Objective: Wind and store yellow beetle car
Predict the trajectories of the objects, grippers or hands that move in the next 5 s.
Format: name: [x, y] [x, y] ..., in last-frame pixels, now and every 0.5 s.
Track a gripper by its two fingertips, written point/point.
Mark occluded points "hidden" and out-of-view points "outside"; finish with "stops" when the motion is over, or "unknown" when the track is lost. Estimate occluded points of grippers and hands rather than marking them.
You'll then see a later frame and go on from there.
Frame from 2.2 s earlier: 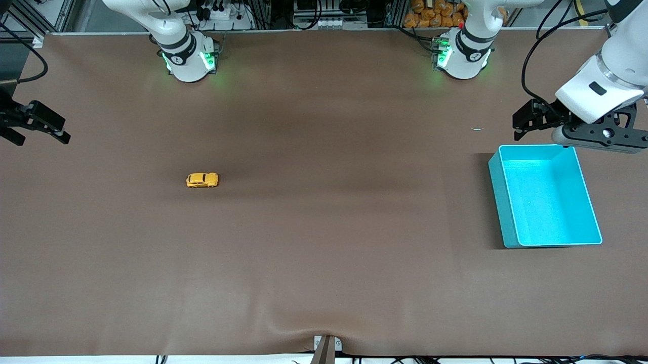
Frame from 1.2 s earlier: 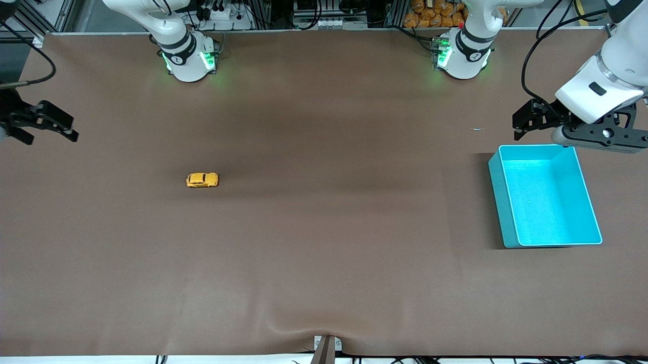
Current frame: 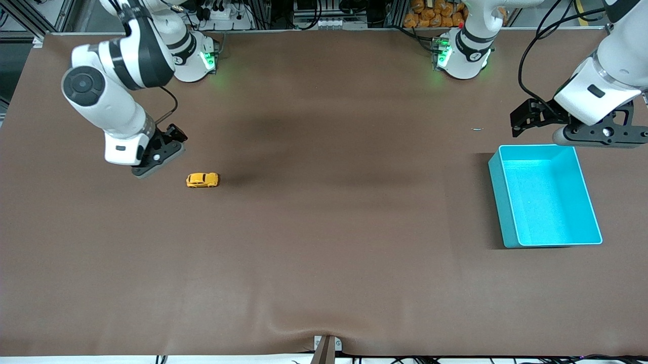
yellow beetle toy car: [202, 180] [202, 180] hidden hidden [202, 180] [202, 180] [202, 180] [202, 180] [200, 181] [193, 182] [185, 182]
robot's left gripper: [516, 133]/[559, 136] [512, 133]/[554, 135] [509, 133]/[551, 135] [509, 133]/[551, 135] [509, 133]/[551, 135] [510, 133]/[552, 136] [507, 135]/[548, 137] stops
robot's right gripper: [154, 168]/[181, 150] [172, 187]/[185, 162] [189, 191]/[196, 170] [200, 190]/[205, 170] [200, 189]/[205, 170] [202, 188]/[206, 171] [203, 186]/[206, 174] [202, 186]/[205, 175] [200, 186]/[202, 175] [193, 187]/[195, 175] [184, 187]/[186, 176]

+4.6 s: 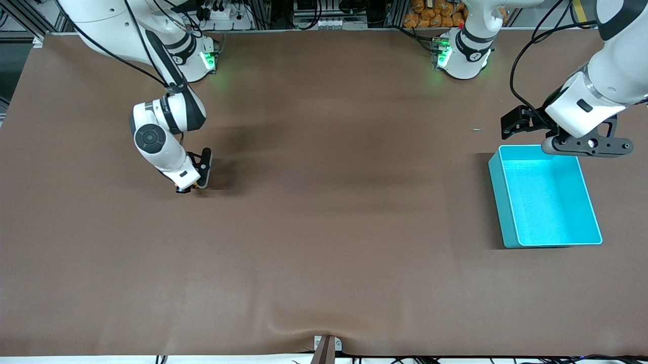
yellow beetle toy car: [191, 182] [182, 182] [171, 183] [161, 183] [152, 183] [153, 183] [213, 186] [331, 190] [445, 189] [470, 187] [470, 187]
robot's left gripper: [505, 136]/[545, 138] [504, 136]/[545, 138] [504, 136]/[545, 138] [500, 136]/[539, 138] [500, 137]/[538, 138] [495, 143]/[532, 142] [495, 143]/[532, 142] [495, 143]/[531, 141] [501, 156]/[531, 142] [495, 168]/[514, 144] [486, 174]/[493, 147]
robot's right gripper: [191, 187]/[193, 175] [182, 187]/[184, 176] [170, 188]/[172, 177] [161, 189]/[164, 177] [151, 189]/[154, 177] [143, 191]/[147, 177] [134, 198]/[141, 174] [116, 200]/[126, 175] [106, 210]/[118, 183] [55, 217]/[80, 186] [60, 203]/[97, 180]

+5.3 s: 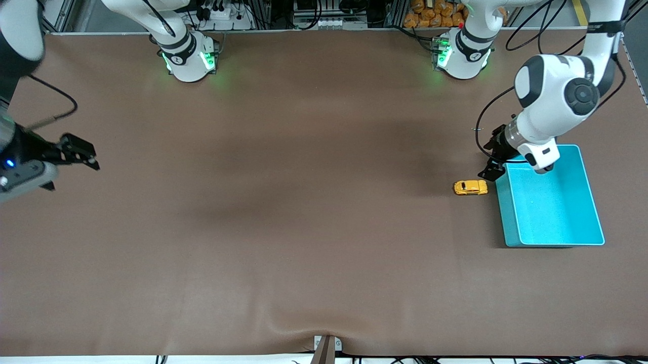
yellow beetle toy car: [470, 187] [469, 187] [469, 187] [468, 187] [473, 186] [499, 183] [533, 188] [544, 196] [548, 200] [542, 201] [539, 202]
robot's left gripper: [482, 175]/[486, 149] [488, 184]/[486, 160] [477, 192]/[475, 168] [467, 192]/[466, 180] [464, 191]/[464, 180] [494, 185]/[500, 174] [534, 185]/[547, 179] [541, 192]/[555, 192] [542, 194]/[555, 194] [535, 196]/[555, 197] [550, 186]/[586, 188]
robot's right gripper: [54, 185]/[96, 167] [19, 138]/[67, 131] [33, 131]/[76, 126] [24, 127]/[67, 123] [25, 128]/[68, 124] [27, 128]/[70, 124] [28, 129]/[71, 125] [29, 129]/[71, 125] [32, 130]/[74, 125] stops

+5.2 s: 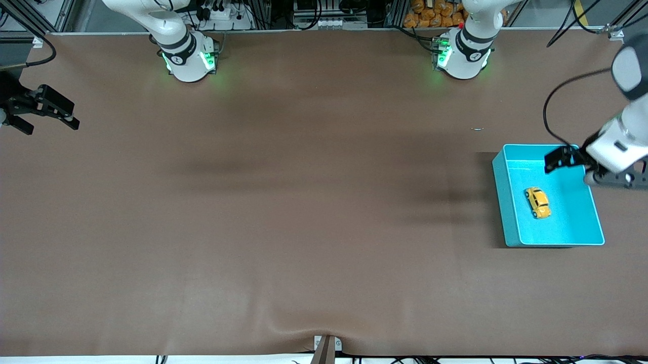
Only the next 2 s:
robot's left gripper: [547, 171]/[585, 174] [553, 136]/[596, 140] [552, 123]/[596, 128] [535, 120]/[579, 125] [535, 120]/[579, 125]

